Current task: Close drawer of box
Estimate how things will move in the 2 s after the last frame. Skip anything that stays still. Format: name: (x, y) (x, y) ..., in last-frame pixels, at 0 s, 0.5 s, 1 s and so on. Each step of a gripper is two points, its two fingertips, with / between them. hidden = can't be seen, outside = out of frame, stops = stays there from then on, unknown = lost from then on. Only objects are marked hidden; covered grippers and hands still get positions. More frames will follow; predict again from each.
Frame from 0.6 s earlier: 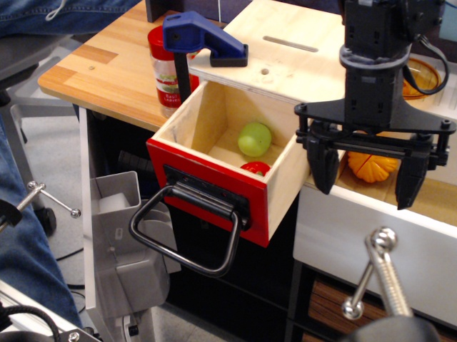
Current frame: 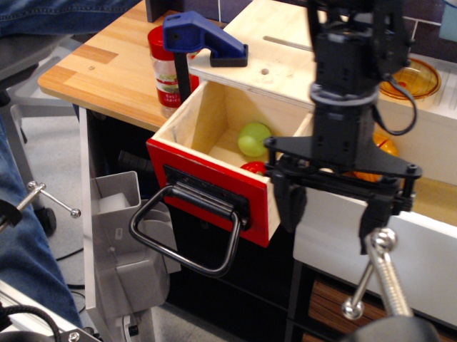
red-fronted wooden drawer: (226, 165) (226, 165) (226, 164) (231, 156) (248, 133)
green toy fruit: (254, 139) (254, 139) (254, 139) (257, 133) (266, 118)
black robot gripper: (290, 231)/(365, 254) (216, 216)/(283, 242) (172, 198)/(227, 225) (168, 182)/(213, 208) (188, 150)/(233, 176)

